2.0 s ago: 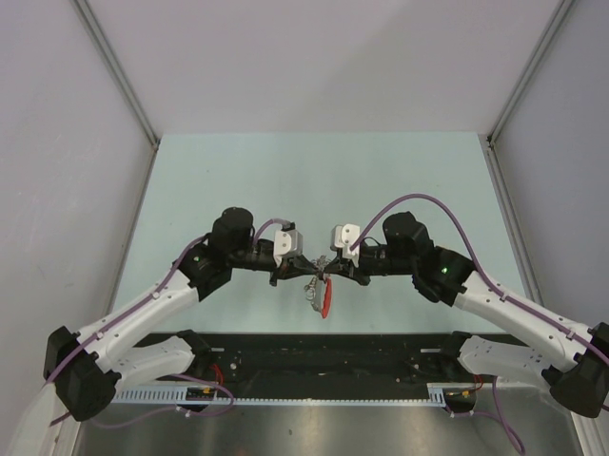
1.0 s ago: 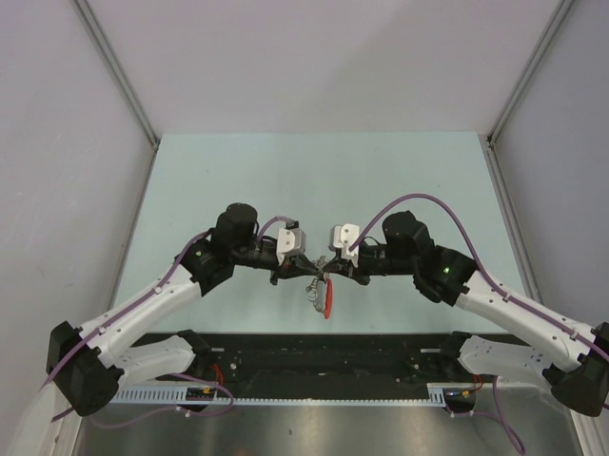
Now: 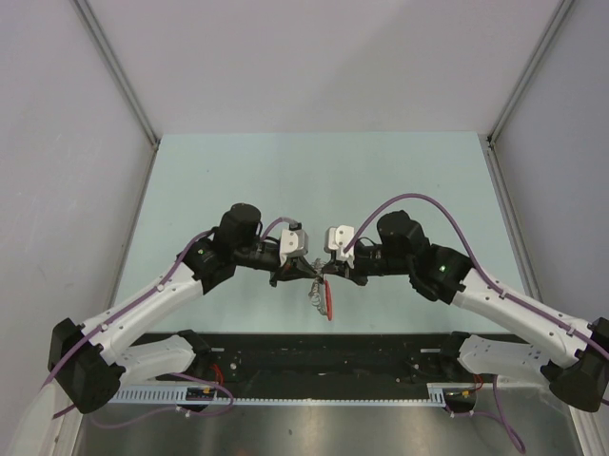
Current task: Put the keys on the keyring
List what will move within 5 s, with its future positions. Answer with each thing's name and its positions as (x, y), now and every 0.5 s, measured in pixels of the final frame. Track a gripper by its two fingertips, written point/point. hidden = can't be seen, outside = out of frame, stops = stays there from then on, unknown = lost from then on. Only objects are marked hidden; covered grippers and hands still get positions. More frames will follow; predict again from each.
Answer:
red-handled metal keyring holder: (323, 290) (323, 287) (325, 284) (327, 279) (324, 277) (323, 277) (323, 278) (320, 281) (317, 286) (310, 290) (310, 291)
robot's left gripper: (317, 276)/(317, 276) (317, 275)/(317, 275) (317, 270)/(317, 270) (318, 265)/(318, 265) (318, 261)/(318, 261) (319, 260)/(319, 260) (320, 260)/(320, 260) (314, 259)/(315, 268) (311, 254)/(313, 267) (315, 262)/(316, 270) (319, 273)/(319, 273)
robot's right gripper: (322, 270)/(322, 270) (320, 269)/(320, 269) (323, 267)/(323, 267) (324, 261)/(324, 261) (325, 262)/(325, 260) (325, 261)/(326, 256) (325, 259)/(325, 259) (326, 260)/(326, 260) (324, 264)/(324, 264) (323, 269)/(323, 269) (323, 271)/(323, 271)

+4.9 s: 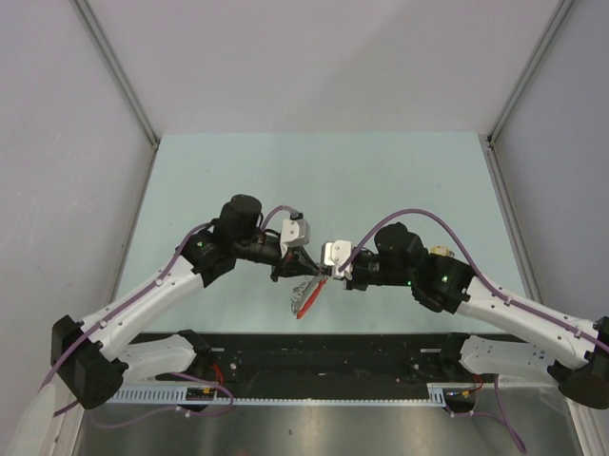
red-handled metal keyring holder: (310, 293) (309, 286) (309, 281) (309, 275) (313, 278) (319, 285) (322, 287) (318, 295) (307, 296) (310, 297) (321, 297)
key with red tag: hidden (336, 280) hidden hidden hidden hidden (304, 295) hidden hidden hidden hidden
robot's left gripper: (319, 272)/(319, 272) (318, 267)/(318, 267) (319, 263)/(319, 263) (314, 251)/(314, 251) (309, 245)/(314, 253) (302, 235)/(305, 250) (312, 256)/(311, 269) (315, 264)/(314, 273) (317, 269)/(317, 277) (318, 278)/(318, 278) (318, 276)/(318, 276)

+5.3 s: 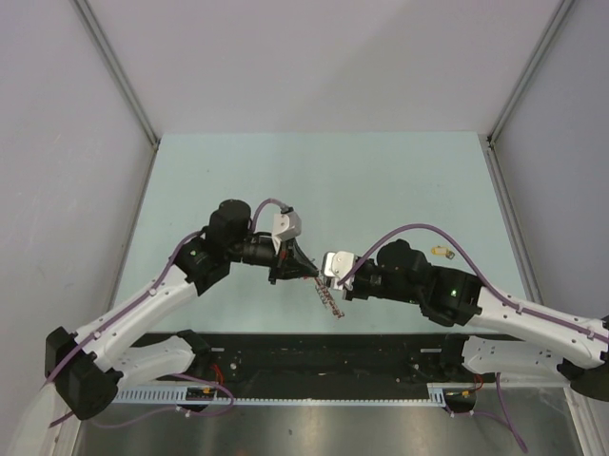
red-handled metal keyring holder: (327, 295) (316, 297) (322, 273) (328, 250) (316, 252) (313, 256) (314, 267) (311, 294) (311, 293) (322, 288) (349, 276)
key with blue tag: hidden hidden hidden (355, 274) (340, 272) (345, 273) (351, 285) (351, 292) (345, 291) (330, 273) (359, 252)
key with black tag: hidden hidden hidden hidden hidden hidden (330, 275) (315, 287) (316, 287) (326, 281) (348, 267)
robot's left gripper: (318, 272)/(318, 272) (320, 270)/(320, 271) (279, 223)/(297, 245) (246, 220)/(274, 240) (236, 224)/(266, 241) (225, 225)/(257, 240) (225, 225)/(256, 241) (221, 226)/(253, 243) stops
robot's right gripper: (327, 274)/(327, 274) (325, 277)/(325, 277) (334, 259)/(334, 259) (340, 245)/(340, 245) (324, 247)/(324, 247) (321, 253)/(321, 253) (339, 271)/(340, 269) (338, 271)/(353, 258) (313, 311)/(327, 300) (340, 280)/(353, 275) (350, 260)/(366, 254)

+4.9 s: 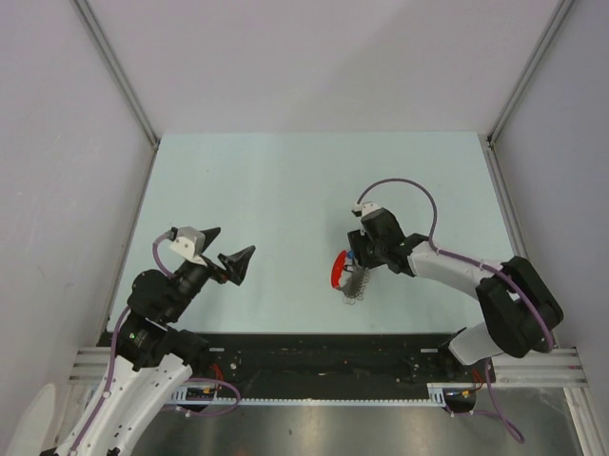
red-handled metal keyring holder: (349, 276) (349, 276) (349, 278) (349, 277) (349, 277) (349, 276) (348, 271) (344, 270) (336, 280) (329, 294) (326, 302)
key with blue tag: (351, 255) (377, 245) (377, 247) (377, 247) (377, 247) (377, 247) hidden hidden hidden (339, 301) (340, 301)
second key with blue tag: hidden (351, 254) (363, 250) (363, 250) hidden hidden hidden hidden hidden hidden hidden
key with black tag: (348, 267) hidden hidden hidden hidden hidden hidden hidden hidden (330, 312) (331, 313)
robot's left gripper: (221, 228)/(253, 244) (221, 228)/(253, 245) (222, 228)/(254, 245) (225, 229)/(256, 246) (229, 230)/(259, 247) (230, 230)/(260, 248) (238, 231)/(266, 253) (278, 241)/(294, 271) (298, 248)/(307, 281) (313, 268)/(313, 294) (320, 282)/(317, 301)
robot's right gripper: (354, 261)/(369, 256) (348, 291)/(359, 285) (343, 301)/(351, 297) (344, 298)/(347, 297) (347, 297)/(349, 296) (347, 299)/(350, 298) (348, 294)/(348, 294) (339, 277)/(339, 277) (328, 290)/(328, 290) (324, 297)/(324, 297) (322, 300)/(322, 300)

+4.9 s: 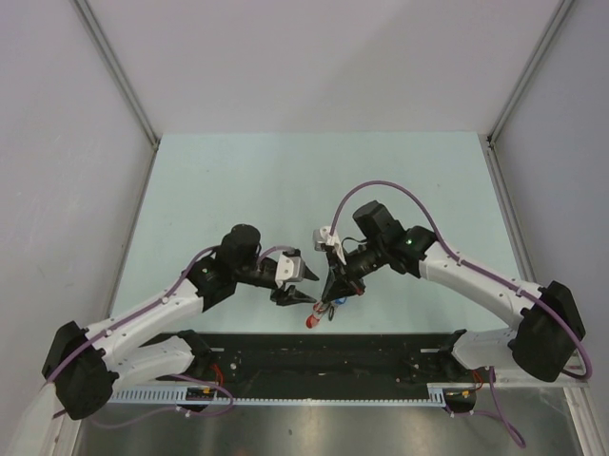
red-handled metal keyring holder: (326, 302) (325, 304) (322, 304) (315, 300) (309, 297) (307, 295) (306, 294) (306, 293) (307, 292) stops
key with blue tag: (340, 301) (339, 302) (338, 302) (336, 300) (334, 299) (333, 296) (331, 293) (329, 293) (327, 291) (325, 290) (323, 286)
key with black tag: (331, 313) (331, 314) (330, 312) (327, 308) (324, 303) (323, 301) (323, 300) (321, 298) (320, 297) stops
robot's left gripper: (319, 281)/(316, 301) (322, 291)/(320, 300) (321, 301)/(321, 301) (318, 290)/(318, 290) (311, 281)/(311, 281) (307, 277)/(307, 277) stops
robot's right gripper: (322, 300)/(322, 300) (322, 302)/(322, 302) (322, 304)/(322, 304) (326, 290)/(328, 281) (314, 286)/(318, 274) (314, 280)/(319, 269) (317, 274)/(324, 264) (313, 272)/(319, 263) (311, 269)/(316, 261) stops

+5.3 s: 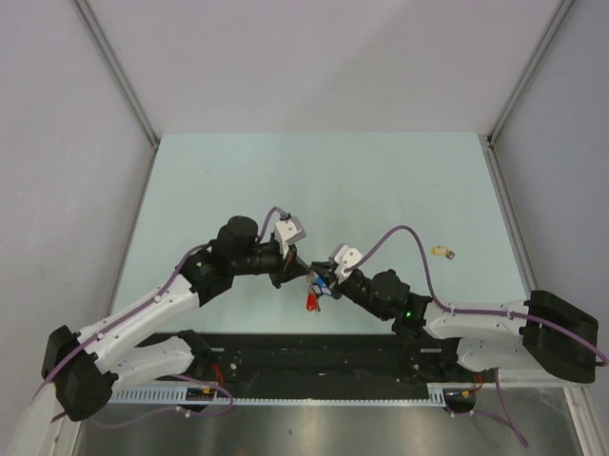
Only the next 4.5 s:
red-handled metal keyring holder: (312, 290) (313, 277) (308, 277) (310, 282) (314, 285) (323, 286) (327, 302) (340, 327) (344, 328) (329, 317)
key with blue tag: (322, 284) hidden hidden hidden hidden hidden (308, 294) (302, 307) (304, 307) (295, 301)
second key with blue tag: (324, 290) hidden hidden hidden hidden hidden hidden (307, 295) (309, 295) (305, 292)
key with red tag: (313, 301) (311, 287) (317, 291) (312, 296) (314, 298) (328, 296) (312, 307) (300, 321) (300, 320) (291, 324)
key with black tag: (318, 292) (320, 271) (321, 279) (318, 283) (319, 285) (326, 281) (325, 289) (335, 302) (338, 302) hidden
robot's left gripper: (311, 271)/(311, 271) (289, 244)/(300, 264) (289, 240)/(299, 254) (300, 257)/(303, 263) (309, 265)/(311, 269) (312, 270)/(313, 271) (309, 269)/(309, 269) (303, 262)/(304, 264) (278, 255)/(298, 274) (254, 243)/(279, 262)
robot's right gripper: (311, 263)/(311, 263) (316, 252)/(316, 252) (314, 252)/(314, 252) (315, 257)/(315, 257) (314, 262)/(314, 262) (313, 263)/(313, 263) (314, 268)/(315, 266) (323, 267)/(326, 261) (344, 307)/(355, 300) (337, 313)/(346, 307)

